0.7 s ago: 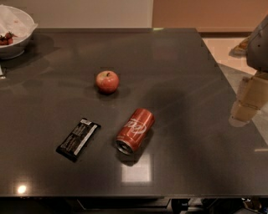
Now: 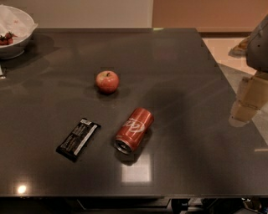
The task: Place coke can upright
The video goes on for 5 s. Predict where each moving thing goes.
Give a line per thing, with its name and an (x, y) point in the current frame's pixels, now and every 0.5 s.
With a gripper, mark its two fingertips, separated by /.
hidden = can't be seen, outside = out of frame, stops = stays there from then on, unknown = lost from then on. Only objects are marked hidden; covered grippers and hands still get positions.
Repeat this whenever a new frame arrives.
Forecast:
red coke can: (134, 130) (134, 130) (135, 131) (135, 131) (135, 131) (135, 131) (135, 131) (135, 131) (136, 131) (137, 128) (142, 117)
robot gripper: (229, 54)/(234, 125) (198, 58)/(214, 125) (167, 62)/(193, 125) (140, 70)/(177, 130) (122, 88)/(172, 143) (110, 105)/(168, 152) (104, 115)/(165, 156) (105, 120)/(161, 155) (113, 125)/(150, 151) (119, 125)/(144, 146) (125, 112)/(144, 135)

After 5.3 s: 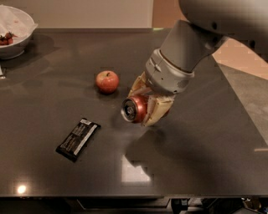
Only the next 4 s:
red coke can: (146, 108) (149, 100) (151, 93) (151, 94) (153, 98) (154, 101) (155, 104) (156, 105) (156, 107)
robot gripper: (129, 100)/(145, 125) (138, 86)/(144, 112) (144, 78)/(142, 103) (146, 78)/(142, 101) (151, 82)/(143, 103) (154, 86)/(145, 105) (155, 89)/(146, 107) (155, 88)/(146, 112) (153, 83)/(147, 123)

